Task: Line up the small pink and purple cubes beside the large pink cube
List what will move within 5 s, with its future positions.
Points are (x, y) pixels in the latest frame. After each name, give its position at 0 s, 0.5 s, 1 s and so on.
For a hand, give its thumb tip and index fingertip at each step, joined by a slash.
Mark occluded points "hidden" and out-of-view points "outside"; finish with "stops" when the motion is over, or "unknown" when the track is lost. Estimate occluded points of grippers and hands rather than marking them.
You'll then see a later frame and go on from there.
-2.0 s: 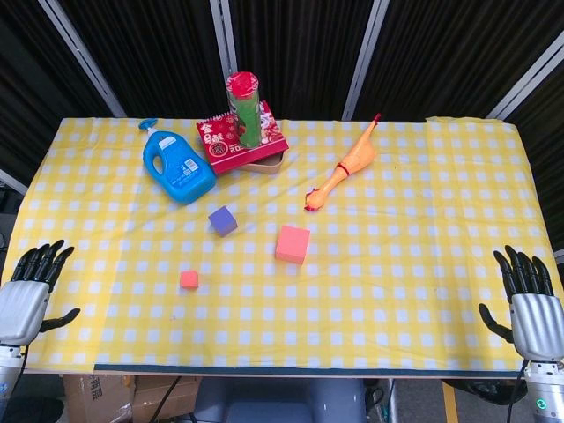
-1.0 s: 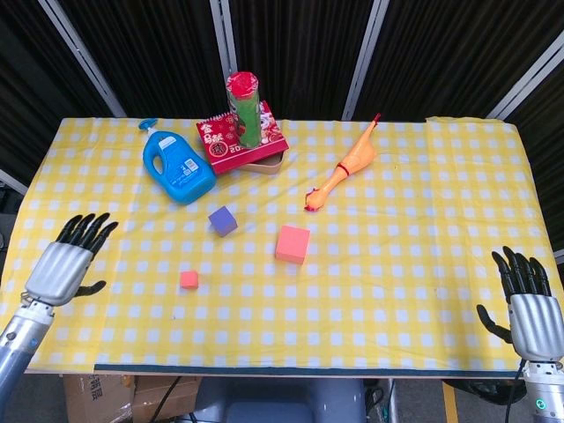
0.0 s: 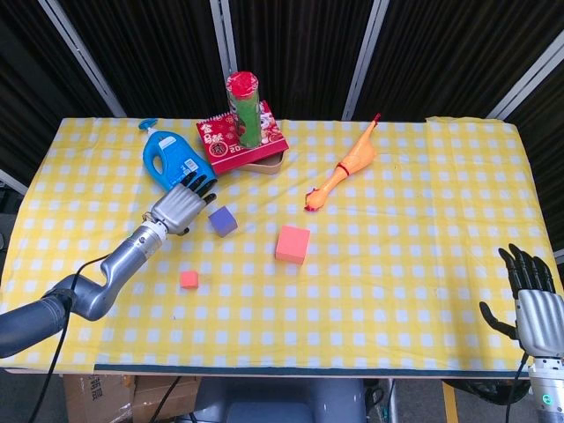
purple cube: (223, 221) (223, 222) (224, 223) (231, 221) (241, 228) (262, 239) (266, 239) stops
left robot hand: (187, 231)/(214, 197) (202, 231)/(227, 200) (210, 229)/(228, 203) (218, 226)/(231, 199) (228, 236)/(237, 208) (249, 247)/(258, 219) (255, 247)/(262, 219) (257, 247)/(264, 219) (259, 247)/(265, 216) (252, 250)/(260, 215) (217, 260)/(223, 229)

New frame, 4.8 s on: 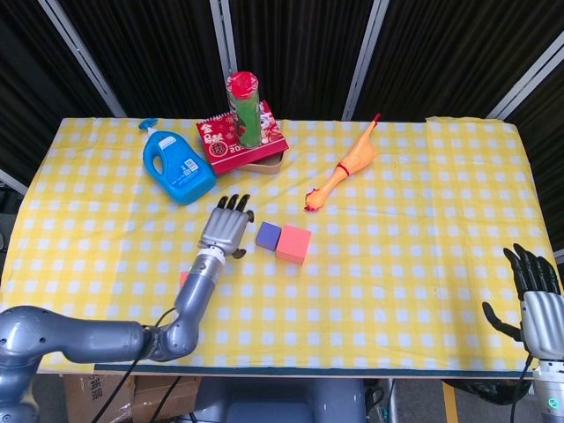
small pink cube: (189, 280) (189, 280) (189, 280) (189, 280) (191, 278) (199, 255) (218, 232) (239, 223) (246, 226) (251, 228) (253, 228)
left robot hand: (244, 252)/(251, 219) (177, 273)/(182, 242) (180, 282)/(184, 255) (183, 289)/(186, 266) (186, 287)/(188, 266) (194, 263)/(197, 244) (213, 240)/(219, 222) (233, 230)/(241, 212) (240, 233)/(248, 215) (246, 235)/(253, 217) (245, 237)/(255, 213)

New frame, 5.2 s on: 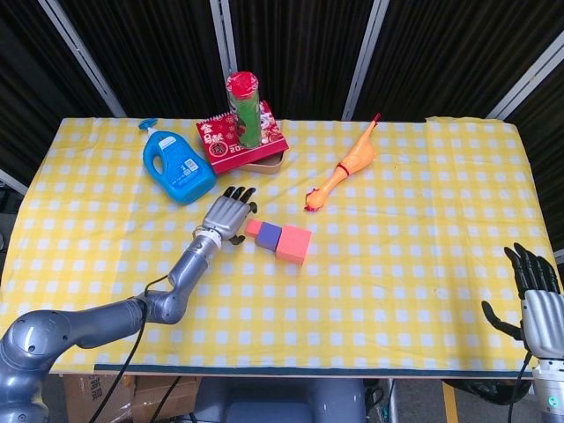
left robot hand: (243, 238)/(255, 211) (224, 238)/(235, 212) (225, 244)/(236, 220) (234, 247)/(247, 223) (238, 249)/(250, 225) (241, 243)/(253, 217) (248, 244)/(262, 216) (247, 250)/(260, 223) (245, 245)/(259, 213) (229, 249)/(240, 225) (236, 255)/(248, 227)

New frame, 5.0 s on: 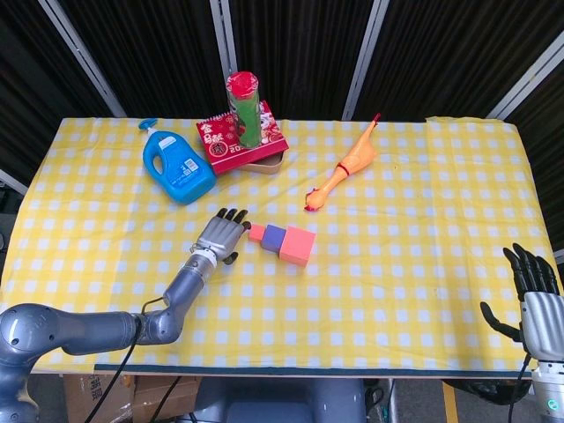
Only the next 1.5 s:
left robot hand: (236, 255)/(248, 227) (237, 257)/(250, 229) (222, 258)/(235, 222) (202, 260)/(215, 209)

